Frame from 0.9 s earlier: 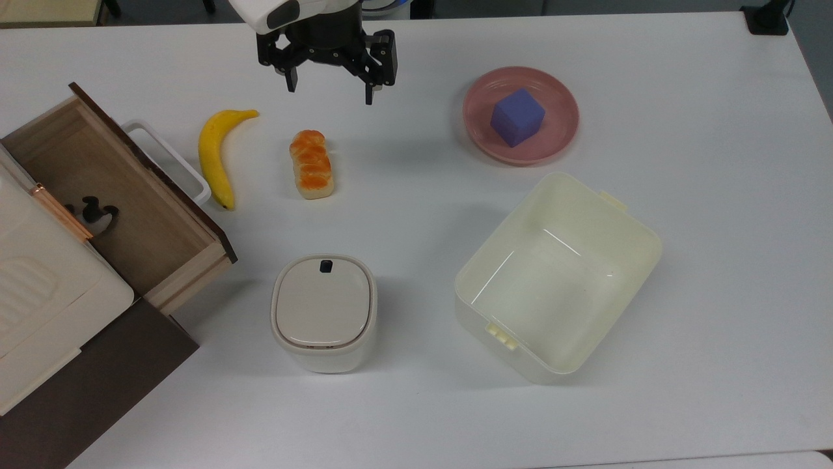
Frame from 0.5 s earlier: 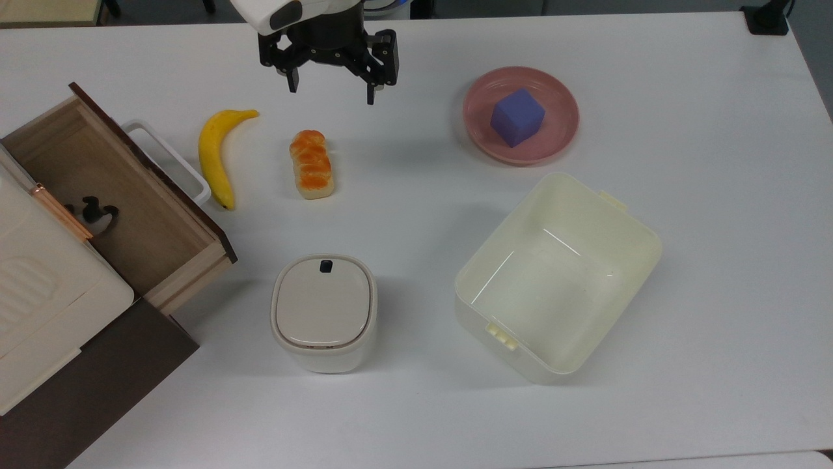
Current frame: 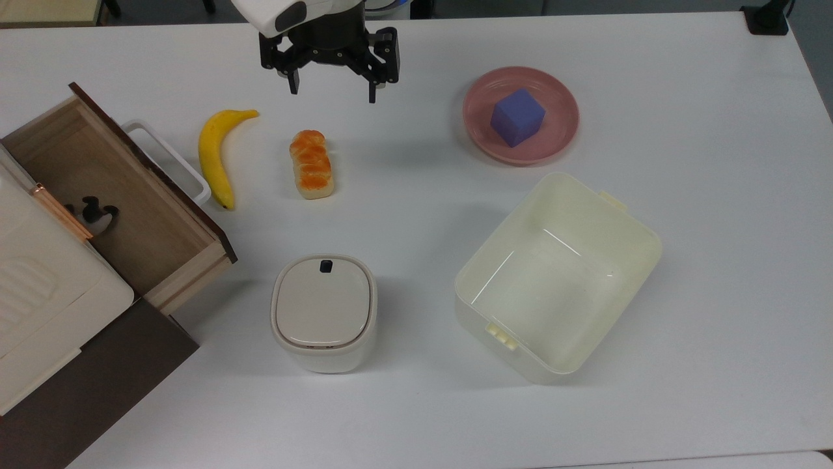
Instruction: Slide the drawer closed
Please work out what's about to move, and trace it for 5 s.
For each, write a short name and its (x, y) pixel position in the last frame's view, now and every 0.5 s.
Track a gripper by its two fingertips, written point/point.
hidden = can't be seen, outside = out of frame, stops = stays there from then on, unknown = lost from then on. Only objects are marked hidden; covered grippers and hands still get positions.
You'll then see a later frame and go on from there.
wooden drawer with white handle: (117, 206) (117, 206) (117, 206) (117, 206) (117, 206) (117, 206) (114, 208) (86, 226) (62, 244) (47, 256) (42, 259)
gripper: (298, 88)/(370, 96) (312, 93)/(369, 96) (341, 99)/(342, 99) (321, 98)/(321, 98) (261, 98)/(262, 99) (226, 151)/(226, 152) (200, 175)/(201, 175) (166, 188)/(167, 189) (142, 206)/(142, 207) (119, 221)/(119, 222) (126, 225)/(126, 225)

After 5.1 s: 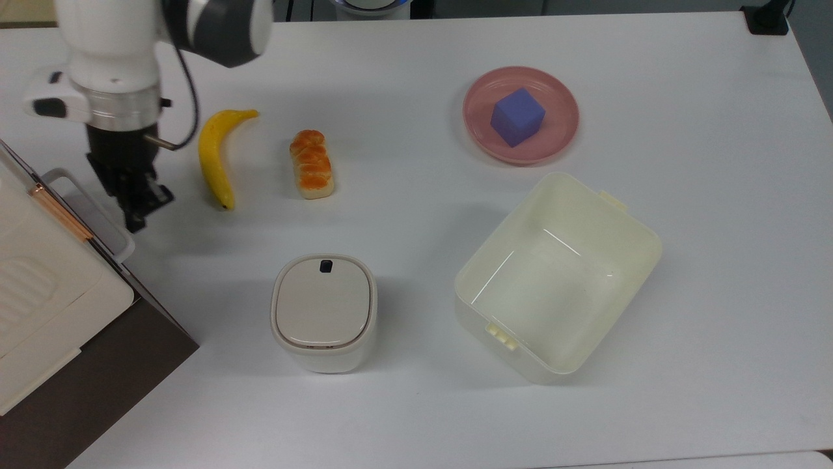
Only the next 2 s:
gripper: (135, 229)/(135, 229) (246, 208)/(246, 208) (324, 109)/(327, 110) (296, 77)/(358, 83) (294, 74)/(366, 81)

